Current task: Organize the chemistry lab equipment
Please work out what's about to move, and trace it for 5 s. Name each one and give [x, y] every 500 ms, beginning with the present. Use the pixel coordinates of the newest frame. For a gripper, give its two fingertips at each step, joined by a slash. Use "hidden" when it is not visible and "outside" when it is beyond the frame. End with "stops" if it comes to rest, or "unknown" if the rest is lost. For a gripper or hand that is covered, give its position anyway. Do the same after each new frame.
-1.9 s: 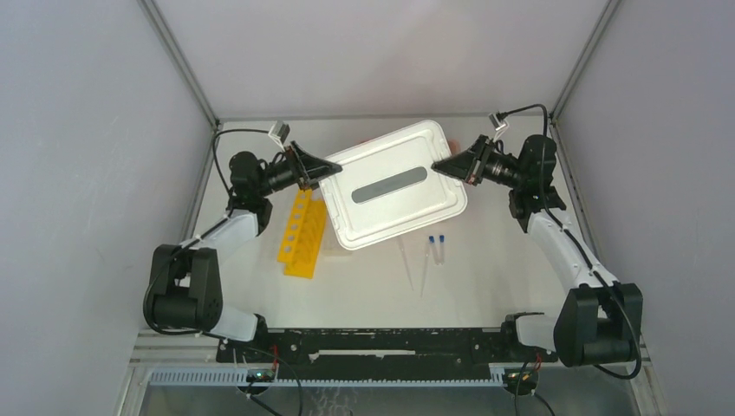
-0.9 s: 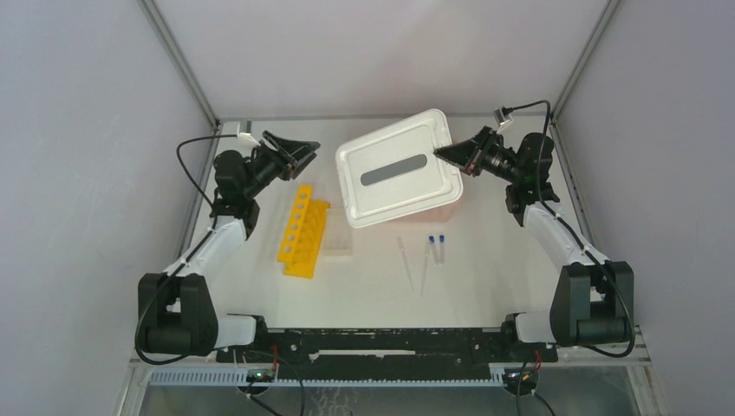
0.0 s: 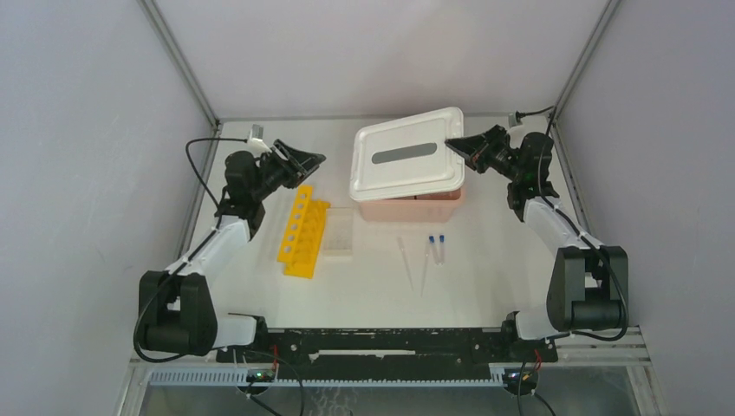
white bin lid: [408, 154] [410, 157] [409, 163] [411, 164] [412, 167] [414, 168] [417, 169] [421, 171] stops
robot's left gripper: [318, 163]/[323, 156] [323, 174]/[333, 167] [328, 174]/[338, 168] [335, 179]/[344, 173] [341, 179]/[351, 174] [341, 182]/[351, 178] [347, 180]/[358, 176] stops
robot's right gripper: [448, 142]/[449, 143] [452, 148]/[452, 149] [451, 154]/[451, 155] [454, 154]/[454, 155] [456, 158]/[457, 159] [458, 159]/[458, 160] [461, 159]/[463, 162] [467, 163]/[472, 170] [475, 158]/[482, 166] [473, 161]/[485, 169] [468, 168]/[481, 175]

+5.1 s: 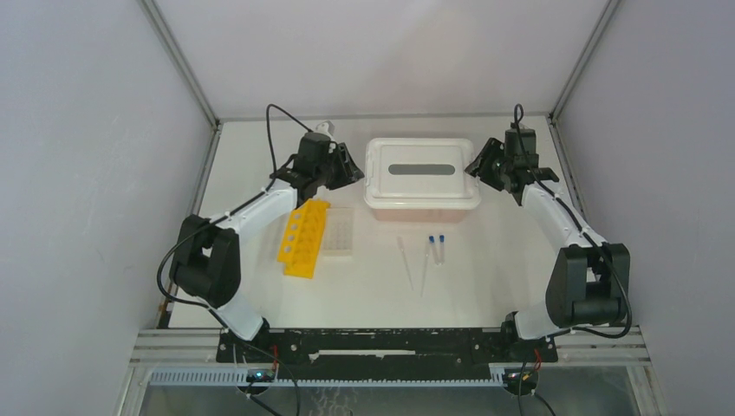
white bin lid: [423, 174] [423, 172] [421, 170] [421, 170] [421, 170] [421, 170] [421, 170] [421, 170] [422, 168] [426, 161] [435, 146]
pink plastic bin: [421, 183] [421, 182] [420, 179] [420, 179] [420, 179] [420, 179] [420, 179] [420, 179] [421, 178] [425, 172] [433, 157]
robot's left gripper: [352, 178]/[363, 175] [353, 179]/[364, 175] [348, 174]/[360, 170] [329, 162]/[342, 157] [333, 143]/[347, 139] [334, 143]/[351, 138] [306, 162]/[328, 154] [277, 198]/[300, 185] [259, 228]/[277, 211] [272, 228]/[288, 211] [287, 207]/[302, 191]
robot's right gripper: [468, 170]/[481, 177] [468, 170]/[476, 174] [465, 165]/[478, 172] [466, 148]/[477, 152] [455, 147]/[455, 147] [451, 143]/[451, 143] [434, 144]/[443, 145] [385, 203]/[393, 201] [359, 220]/[362, 218] [375, 201]/[378, 200] [399, 180]/[402, 179]

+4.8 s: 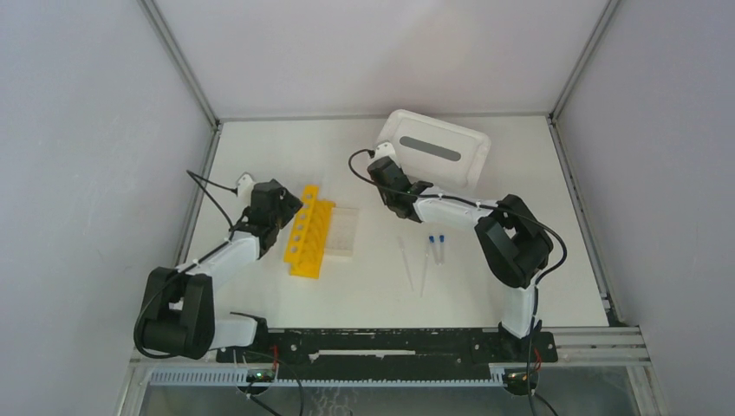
white bin lid: [432, 151] [443, 135] [450, 127] stops
pink plastic bin: [430, 162] [441, 147] [447, 140] stops
yellow test tube rack: [309, 233] [311, 233] [318, 232] [325, 229] [328, 228] [328, 228] [328, 228] [328, 228] [328, 228] [331, 225] [336, 218]
clear plastic tube rack: [341, 232] [343, 232] [350, 233] [357, 235] stops
robot's left gripper: [281, 215]/[296, 199] [301, 197]/[316, 185] [317, 191]/[333, 181] [338, 184]/[354, 176] [336, 145]/[355, 136] [270, 185]/[287, 168] [262, 235]/[273, 213] [276, 252]/[284, 229] [289, 252]/[294, 229] [297, 249]/[301, 225] [303, 239]/[308, 215]
robot's right gripper: [393, 187]/[396, 186] [415, 169]/[418, 168] [436, 165]/[440, 165] [444, 166]/[448, 166] [428, 165]/[434, 164] [401, 165]/[414, 162] [391, 178]/[404, 175] [395, 196]/[407, 192] [397, 215]/[410, 211] [397, 215]/[410, 212] [399, 225]/[412, 221]

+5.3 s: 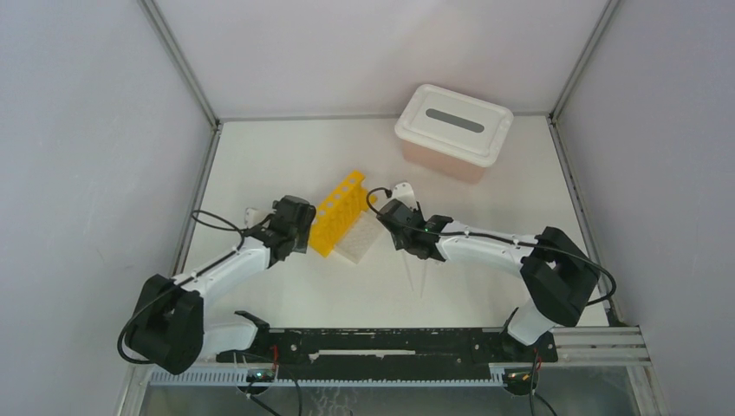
blue-capped test tube: hidden hidden hidden hidden hidden hidden hidden [351, 219] [337, 215] stops
robot's left gripper: [306, 235]/[310, 212] [307, 227]/[311, 204] [303, 228]/[308, 205] [296, 223]/[302, 199] [277, 210]/[287, 185] [269, 208]/[284, 182] [277, 204]/[297, 183] [306, 193]/[325, 182] [321, 203]/[336, 196] [326, 202]/[334, 199] [327, 204]/[332, 202]
robot's right gripper: [401, 235]/[413, 231] [396, 247]/[409, 242] [396, 251]/[408, 247] [397, 252]/[406, 250] [403, 255]/[404, 254] [405, 257]/[405, 257] [383, 235]/[383, 235] [352, 224]/[352, 224] [339, 220]/[339, 220] stops

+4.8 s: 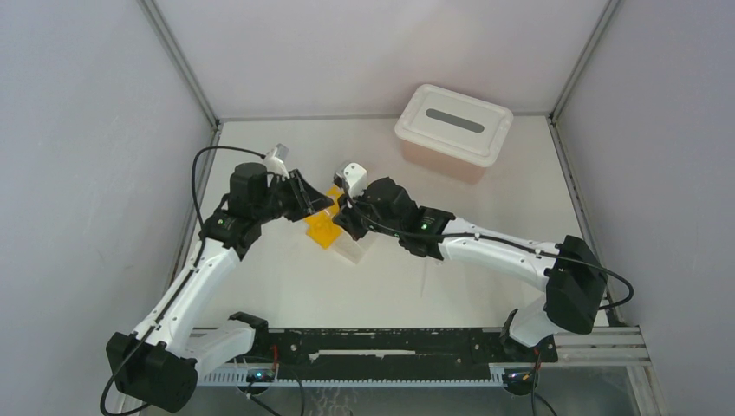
blue-capped test tube: [332, 216] [331, 216] [331, 216] [331, 216] [331, 216] [331, 216] [328, 214] [312, 207] [293, 198] hidden hidden
robot's left gripper: [328, 203]/[332, 201] [327, 209]/[333, 206] [327, 212]/[332, 211] [327, 214]/[330, 213] [326, 214]/[329, 214] [326, 214]/[328, 213] [327, 212]/[327, 212] [313, 202]/[313, 202] [285, 190]/[285, 190] [282, 183]/[282, 183] [288, 181]/[288, 181]
robot's right gripper: [334, 219]/[334, 219] [334, 219]/[334, 219] [334, 219]/[334, 219] [334, 220]/[334, 220] [333, 222]/[333, 222] [332, 223]/[332, 223] [331, 222]/[331, 222] [332, 231]/[338, 224] [350, 221]/[359, 213] [364, 218]/[379, 208] [371, 219]/[387, 210]

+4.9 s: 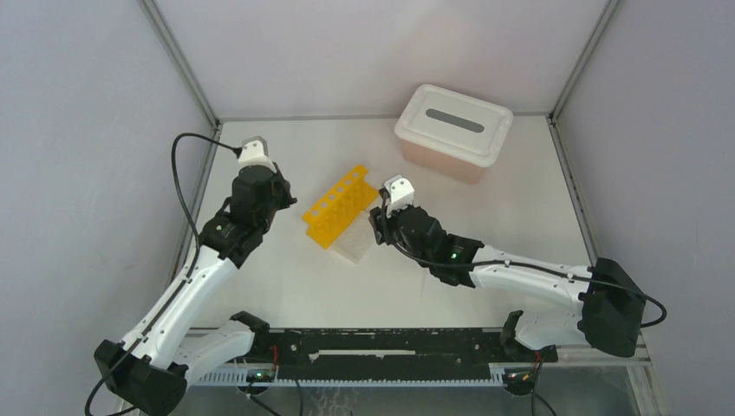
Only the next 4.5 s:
robot's left gripper: [287, 182]/[287, 182] [294, 185]/[294, 185] [292, 189]/[292, 189] [301, 192]/[301, 192] [306, 198]/[306, 198] [306, 200]/[306, 200] [307, 201]/[307, 201] [308, 201]/[309, 201] [306, 202]/[313, 201] [302, 201]/[313, 199]

